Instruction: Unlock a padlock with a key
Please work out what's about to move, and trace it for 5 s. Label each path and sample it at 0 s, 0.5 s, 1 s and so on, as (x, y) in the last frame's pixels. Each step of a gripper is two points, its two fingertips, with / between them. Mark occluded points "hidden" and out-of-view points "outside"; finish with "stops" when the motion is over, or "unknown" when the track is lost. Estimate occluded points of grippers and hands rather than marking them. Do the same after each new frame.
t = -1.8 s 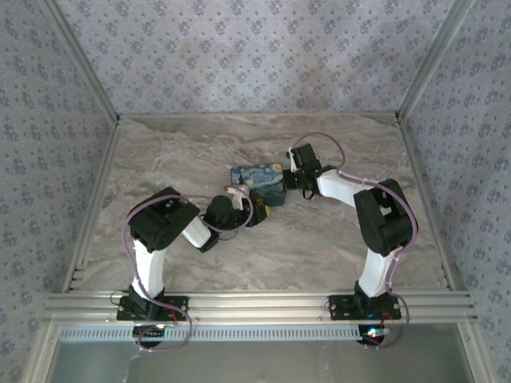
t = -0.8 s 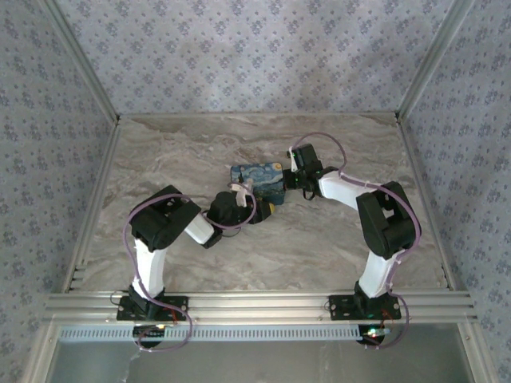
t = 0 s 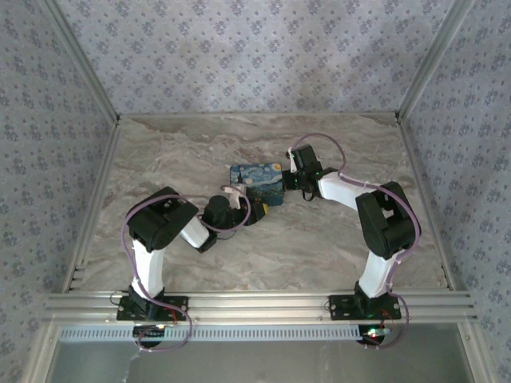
small silver key: hidden hidden hidden hidden hidden hidden hidden (301, 187) (299, 195) (291, 203) (282, 205)
robot's left gripper: (262, 206)/(267, 206) (267, 204)/(273, 203) (263, 205)/(268, 204) (259, 207)/(264, 206) (258, 205)/(260, 205) (259, 203)/(260, 203) (259, 204)/(260, 203) (259, 204)/(260, 203) (263, 194)/(264, 193) (265, 190)/(266, 190) (268, 191)/(268, 190)
robot's right gripper: (286, 177)/(287, 177) (285, 177)/(286, 177) (285, 180)/(286, 180) (285, 181)/(285, 181) (284, 181)/(285, 181) (286, 180)/(286, 180) (297, 177)/(297, 177) (304, 190)/(304, 190) (302, 199)/(303, 199) (294, 207)/(294, 207) (285, 209)/(285, 209)

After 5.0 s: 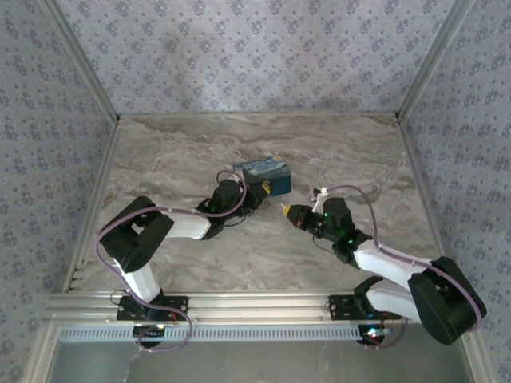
small silver key: (282, 205) (278, 202) (276, 199) (275, 197) (275, 197) (276, 197) (276, 196) (275, 195) (274, 194) (274, 193) hidden
robot's right gripper: (285, 209)/(285, 209) (281, 204)/(281, 205) (278, 202)/(278, 202) (277, 201)/(277, 201) (278, 199)/(278, 200) (278, 199)/(278, 199) (278, 197)/(278, 197) (276, 195)/(276, 196) stops

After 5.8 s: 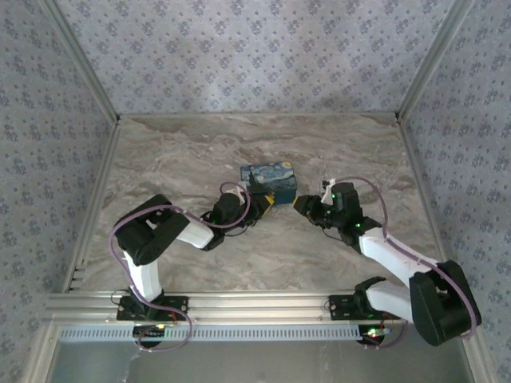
robot's left gripper: (272, 201)/(272, 200) (272, 202)/(272, 201) (272, 202)/(272, 201) (271, 202)/(271, 201) (271, 201)/(271, 200) (270, 200)/(270, 199) (266, 206)/(267, 205) (262, 212)/(265, 206) (250, 211)/(254, 205) (225, 181)/(237, 174) (229, 185)/(243, 181)
robot's right gripper: (292, 203)/(297, 207) (278, 217)/(288, 216) (271, 212)/(282, 209) (270, 213)/(279, 209) (270, 211)/(278, 208) (271, 209)/(272, 209) (269, 214)/(269, 214) (268, 217)/(269, 217) (267, 218)/(274, 215) (282, 203)/(288, 202) (287, 194)/(293, 193)

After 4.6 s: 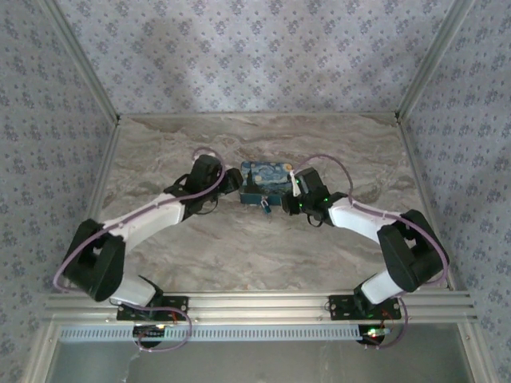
robot's left gripper: (225, 182)/(238, 175) (230, 185)/(243, 180) (233, 186)/(246, 181) stops
robot's right gripper: (284, 201)/(290, 200) (286, 195)/(293, 194) (274, 214)/(285, 210) (268, 214)/(279, 210) (271, 211)/(275, 209) (273, 212)/(273, 212) (269, 217)/(269, 216) (269, 217)/(269, 217) (268, 216)/(268, 216) (269, 215)/(269, 215) (264, 210)/(264, 209)

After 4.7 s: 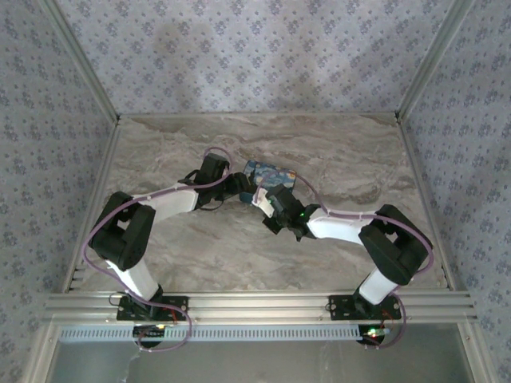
robot's left gripper: (234, 188)/(246, 182) (234, 188)/(246, 182) (235, 189)/(246, 183) (229, 184)/(241, 178) (225, 183)/(237, 176) (211, 191)/(223, 184) (191, 207)/(206, 199) (187, 213)/(202, 204) (185, 214)/(200, 205) (162, 203)/(186, 189) (136, 196)/(164, 190)
robot's right gripper: (266, 212)/(267, 212) (263, 209)/(264, 209) (258, 207)/(258, 206) (260, 213)/(261, 213) (248, 216)/(249, 215) (261, 207)/(261, 206) (309, 190)/(309, 190) (334, 203)/(334, 203) (329, 208)/(338, 209) (328, 187)/(356, 194) (347, 181)/(376, 186)

